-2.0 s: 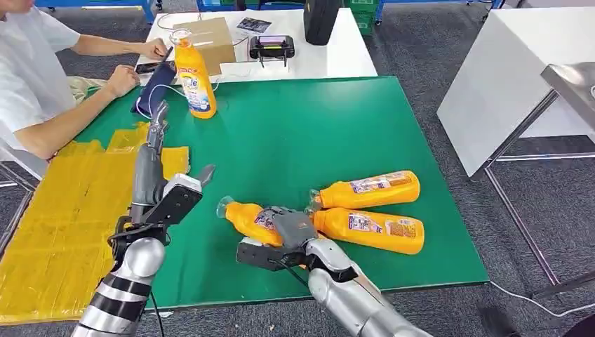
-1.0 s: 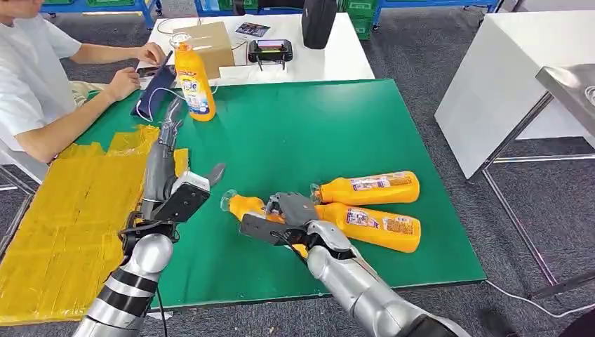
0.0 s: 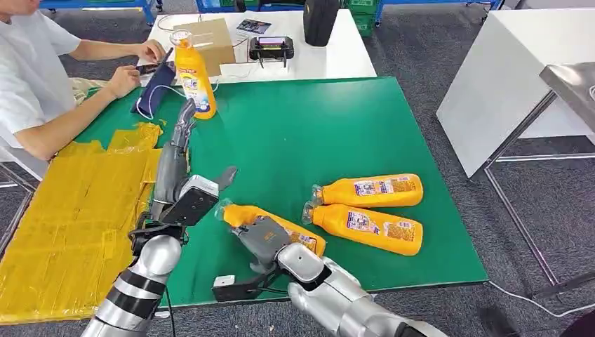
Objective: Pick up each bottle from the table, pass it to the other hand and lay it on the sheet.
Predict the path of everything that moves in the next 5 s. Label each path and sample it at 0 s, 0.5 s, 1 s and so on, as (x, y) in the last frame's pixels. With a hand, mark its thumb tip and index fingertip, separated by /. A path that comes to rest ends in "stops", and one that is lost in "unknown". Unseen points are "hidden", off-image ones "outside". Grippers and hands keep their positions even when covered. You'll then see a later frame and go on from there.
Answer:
orange detergent bottle: (275, 231) (278, 230) (279, 228) (275, 233) (270, 243) (265, 259) (260, 274) (262, 271) (274, 256) stops
left robot hand: (233, 168)/(192, 100) (226, 173)/(183, 106) (216, 178)/(168, 114) (214, 176)/(165, 113) (218, 174)/(169, 111) (225, 175)/(180, 111) (232, 176)/(190, 111) (223, 182)/(177, 120) (206, 201)/(164, 133) (195, 217)/(162, 147) (197, 223)/(163, 155)
right robot hand: (253, 266)/(232, 230) (240, 253)/(224, 206) (238, 243)/(226, 187) (262, 234)/(264, 187) (274, 228)/(285, 186) (268, 228)/(274, 181) (261, 228)/(263, 176) (253, 206)/(243, 149) (220, 256)/(199, 196) (215, 269)/(192, 218) (220, 272)/(195, 222)
human hand on the left: (136, 71)/(140, 78) (137, 68)/(143, 74) (120, 66)/(127, 65) (173, 135)/(182, 142) (202, 169)/(212, 182) (160, 122)/(168, 133) (117, 76)/(125, 84) (143, 203)/(145, 221) (193, 252)/(197, 266) (124, 136)/(131, 145) (112, 92)/(118, 98)

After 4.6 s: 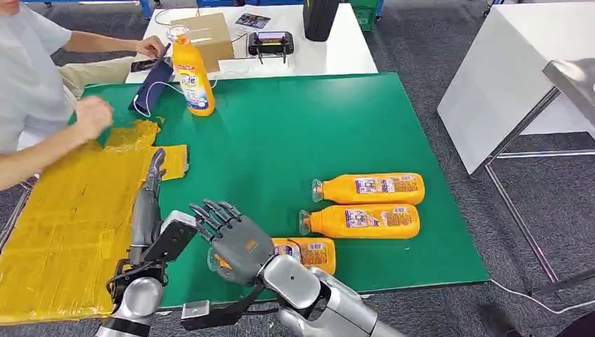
orange detergent bottle: (275, 257) (275, 257) (275, 257) (275, 257) (275, 257) (275, 257) (275, 257) (275, 255) (277, 244) stops
left robot hand: (193, 220)/(162, 150) (197, 223)/(164, 156) (201, 227)/(166, 162) (188, 222)/(145, 162) (149, 203)/(89, 154) (110, 185)/(33, 146) (101, 182)/(21, 146) (118, 176)/(43, 138) (129, 171)/(59, 131) (137, 175)/(68, 135) (172, 207)/(125, 151)
right robot hand: (216, 269)/(192, 220) (221, 273)/(195, 222) (226, 277)/(198, 225) (239, 280)/(211, 228) (262, 283)/(240, 231) (285, 285)/(269, 235) (290, 286)/(274, 236) (286, 277)/(278, 225) (288, 267)/(281, 226) (290, 267)/(284, 226) (305, 276)/(301, 229)
human hand on the left: (104, 105)/(112, 114) (113, 89)/(120, 95) (123, 73)/(129, 76) (130, 64)/(136, 64) (133, 65)/(142, 65) (137, 67)/(148, 65) (136, 68)/(145, 64) (134, 72)/(141, 72) (133, 69)/(140, 68) stops
human hand on the right: (155, 54)/(164, 49) (155, 53)/(163, 49) (154, 52)/(163, 48) (138, 45)/(145, 41) (98, 30)/(99, 25) (59, 15)/(54, 10) (51, 11)/(44, 6) (52, 19)/(45, 14) (144, 61)/(155, 60) (152, 60)/(162, 58) (152, 56)/(161, 53)

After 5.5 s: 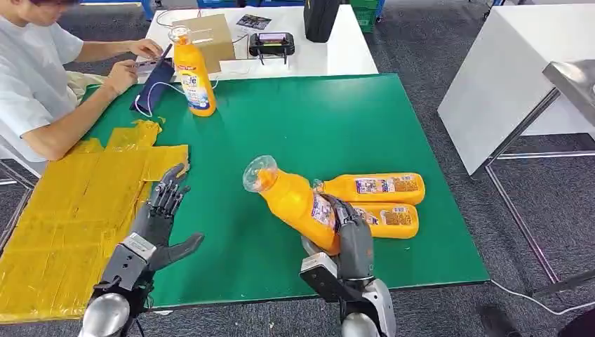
orange detergent bottle: (299, 209) (299, 196) (264, 207) (230, 217) (216, 222) (220, 222) (206, 193) (162, 184) (107, 199) (122, 201) (129, 204)
left robot hand: (202, 236)/(181, 165) (223, 257)/(221, 177) (224, 250)/(220, 171) (225, 243)/(218, 165) (226, 239)/(219, 179) (238, 239)/(228, 192) (234, 216)/(228, 170) (195, 203)/(192, 161) (144, 207)/(139, 173) (161, 205)/(160, 169) (170, 201)/(157, 154)
right robot hand: (305, 242)/(321, 195) (300, 231)/(320, 183) (274, 240)/(285, 191) (248, 249)/(251, 199) (236, 253)/(235, 202) (237, 256)/(244, 196) (269, 233)/(313, 172) (295, 214)/(367, 156) (303, 210)/(389, 151) (298, 214)/(371, 151) (304, 213)/(358, 151)
human hand on the right: (153, 57)/(163, 54) (153, 53)/(163, 50) (109, 40)/(112, 38) (65, 27)/(61, 25) (45, 23)/(38, 22) (47, 20)/(40, 20) (50, 16)/(43, 14) stops

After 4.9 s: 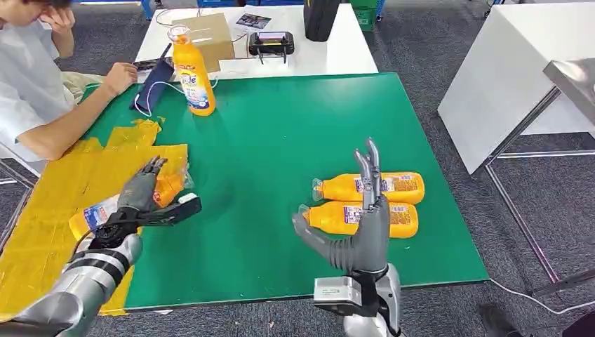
orange detergent bottle: (128, 204) (130, 205) (130, 206) (130, 206) (130, 206) (130, 206) (133, 204) (138, 168) (162, 86) (175, 93) (175, 92)
orange detergent bottle: (370, 188) (370, 188) (370, 188) (370, 188) (372, 186) (368, 186) (377, 192) (377, 192) (349, 152) (357, 146) (275, 176)
orange detergent bottle: (362, 219) (362, 219) (362, 219) (362, 217) (362, 237) (361, 236) (361, 239) stops
left robot hand: (169, 205)/(165, 159) (173, 186)/(127, 135) (184, 179)/(129, 126) (192, 181)/(141, 126) (188, 182)/(135, 126) (191, 180)/(138, 124) (192, 177)/(146, 125) (201, 188)/(152, 129) (221, 215)/(189, 145) (225, 222)/(196, 148) (230, 225)/(208, 142)
right robot hand: (295, 215)/(357, 152) (341, 204)/(362, 146) (378, 200)/(387, 148) (390, 198)/(402, 148) (381, 209)/(377, 171) (379, 208)/(374, 170) (383, 210)/(386, 175) (384, 210)/(389, 181) (364, 184)/(375, 133) (368, 181)/(391, 125) (292, 209)/(300, 156)
human hand on the left: (132, 66)/(138, 67) (133, 65)/(138, 66) (134, 66)/(142, 65) (135, 64)/(144, 63) (132, 62)/(139, 60) (125, 59)/(132, 58) (141, 163)/(125, 198) (153, 131)/(141, 165) (146, 63)/(160, 66) (151, 68)/(171, 74) (145, 62)/(159, 67)
human hand on the right: (50, 15)/(43, 16) (52, 16)/(44, 16) (48, 13)/(41, 14) (47, 10)/(39, 9) (75, 13)/(92, 19) (153, 53)/(163, 50) (158, 60)/(166, 57) (156, 61)/(165, 59) (156, 52)/(165, 48) (150, 55)/(159, 49) (150, 54)/(159, 49)

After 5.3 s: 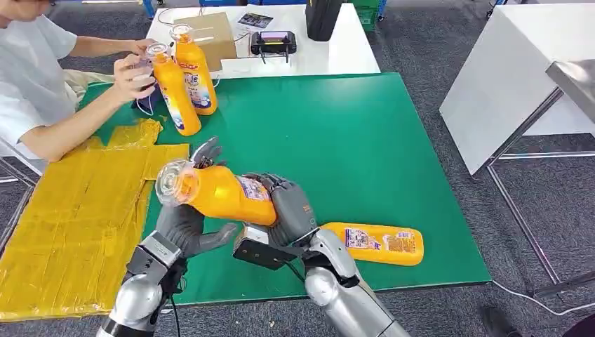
orange detergent bottle: (226, 195) (224, 198) (226, 199) (229, 200) (229, 200) (229, 201) (229, 201) (226, 195) (209, 186) (149, 187) (89, 188)
left robot hand: (233, 226)/(216, 139) (234, 219)/(218, 146) (239, 214)/(230, 165) (245, 216)/(231, 156) (246, 219)/(228, 138) (245, 220)/(230, 152) (246, 222)/(236, 174) (242, 215)/(233, 167) (225, 202)/(214, 158) (176, 199)/(169, 159) (128, 195)/(124, 160)
right robot hand: (246, 226)/(245, 175) (242, 229)/(242, 179) (244, 229)/(244, 180) (250, 229)/(249, 180) (251, 229)/(251, 180) (251, 229)/(251, 180) (252, 231)/(252, 179) (256, 223)/(270, 163) (262, 213)/(294, 146) (280, 220)/(307, 156) (297, 228)/(320, 166)
human hand on the left: (142, 58)/(152, 63) (140, 50)/(148, 59) (147, 47)/(153, 60) (148, 47)/(158, 68) (147, 47)/(161, 74) stops

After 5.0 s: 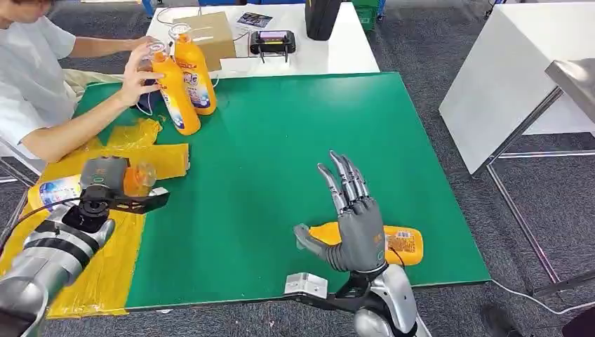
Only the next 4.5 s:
orange detergent bottle: (89, 188) (107, 195) (117, 194) (116, 196) (120, 192) (131, 181) (158, 144) (184, 108) stops
orange detergent bottle: (363, 243) (363, 243) (363, 243) (363, 243) (365, 241) (369, 235) (360, 228) (351, 221) (340, 193) (287, 194)
left robot hand: (128, 195)/(124, 160) (157, 213)/(158, 171) (176, 211)/(170, 157) (183, 199)/(153, 135) (193, 202)/(150, 134) (197, 204)/(154, 135) (208, 220)/(174, 148) (219, 236)/(194, 162) (243, 255)/(232, 175) (253, 254)/(236, 180)
right robot hand: (297, 228)/(320, 166) (301, 229)/(322, 168) (310, 239)/(327, 180) (334, 259)/(345, 204) (358, 266)/(369, 219) (369, 257)/(380, 218) (365, 255)/(376, 212) (362, 252)/(371, 206) (344, 224)/(369, 172) (294, 225)/(310, 175)
human hand on the left: (148, 46)/(164, 74) (149, 47)/(166, 75) (145, 48)/(165, 78) (141, 71)/(160, 98) (151, 116)/(161, 134) (165, 141)/(175, 156) (158, 102)/(174, 123) (152, 63)/(174, 90) (150, 62)/(179, 91) (153, 63)/(181, 94)

